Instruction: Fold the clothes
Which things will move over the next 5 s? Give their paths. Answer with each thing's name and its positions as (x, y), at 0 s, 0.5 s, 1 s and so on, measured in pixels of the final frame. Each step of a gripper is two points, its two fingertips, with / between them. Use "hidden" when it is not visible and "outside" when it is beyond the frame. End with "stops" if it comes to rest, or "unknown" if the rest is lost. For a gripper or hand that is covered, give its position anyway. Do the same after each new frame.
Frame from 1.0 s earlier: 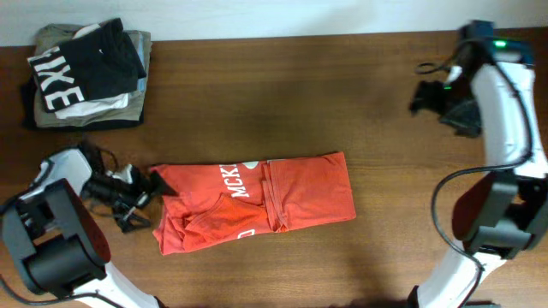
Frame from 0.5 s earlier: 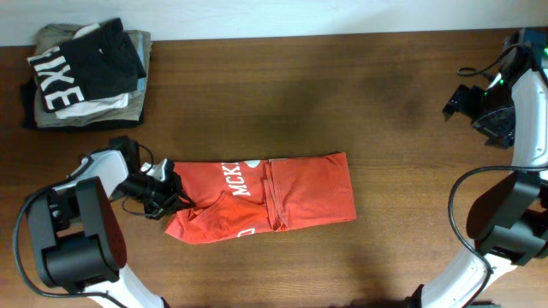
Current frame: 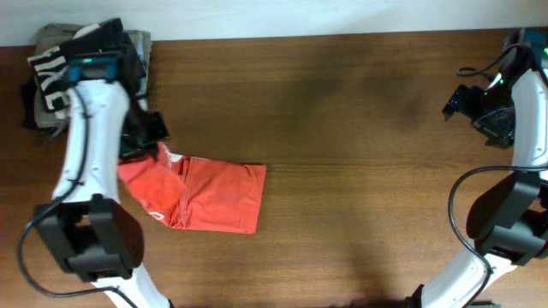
red T-shirt with white lettering: (196, 192) (230, 201) (232, 201) (238, 201) (246, 205) (246, 205) (246, 205) (248, 205) (216, 140) (168, 76) (126, 42)
robot's left gripper: (152, 160)/(152, 160) (239, 190)/(240, 190) (267, 200)/(280, 201) (237, 207)/(264, 209) (266, 227)/(278, 230) (272, 228)/(279, 229) (196, 157)/(240, 162) (194, 213)/(223, 203) (201, 169)/(202, 169) (108, 50)/(109, 50) (94, 27)/(94, 27)

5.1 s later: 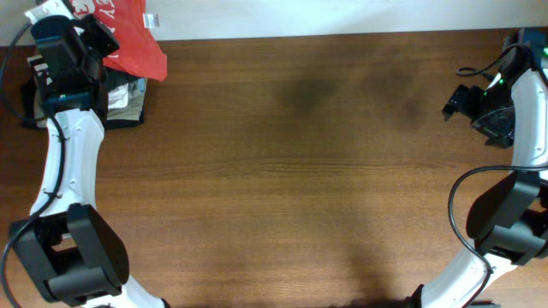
red T-shirt with white lettering: (117, 35) (105, 56) (98, 69) (94, 72) stops
robot's left gripper: (90, 20)/(91, 19) (48, 64)/(52, 60) (49, 40)/(49, 40) (36, 60)/(78, 40) (109, 106)/(152, 91) (109, 106)/(152, 91) (109, 106)/(152, 91) (109, 106)/(152, 91) (111, 122)/(155, 106) (120, 195)/(167, 187) (135, 198)/(180, 192)
robot's right gripper: (447, 119)/(486, 143) (447, 119)/(486, 143) (447, 119)/(486, 143) (448, 117)/(486, 140) (428, 127)/(476, 141) (434, 227)/(493, 230) (377, 184)/(424, 169) (373, 190)/(415, 182) stops

